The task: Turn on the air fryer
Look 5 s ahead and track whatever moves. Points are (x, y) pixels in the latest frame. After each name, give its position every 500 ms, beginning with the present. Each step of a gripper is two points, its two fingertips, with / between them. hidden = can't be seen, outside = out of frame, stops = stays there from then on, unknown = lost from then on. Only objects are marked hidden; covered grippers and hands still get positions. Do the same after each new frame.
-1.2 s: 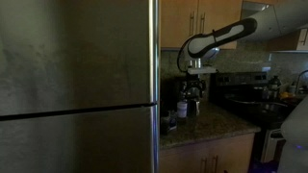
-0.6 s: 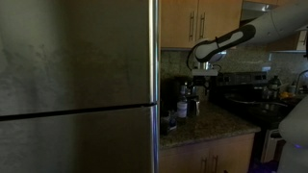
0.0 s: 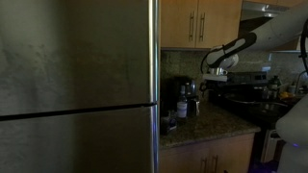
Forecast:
gripper: (217, 99)/(204, 97) (211, 96)/(200, 91) (209, 96)/(199, 91) (211, 96)/(200, 92) (206, 93)/(195, 88) (185, 87)/(176, 82) (201, 74)/(191, 72) (206, 72)/(196, 71) (203, 90)/(197, 89) (203, 92)/(197, 92) (195, 100)/(190, 98)

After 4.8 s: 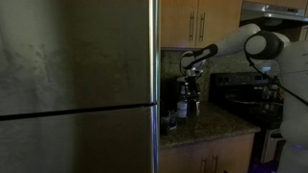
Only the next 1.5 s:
gripper: (199, 97)/(193, 96) (192, 101)/(188, 98) (191, 100)/(187, 98) (198, 99)/(193, 96)

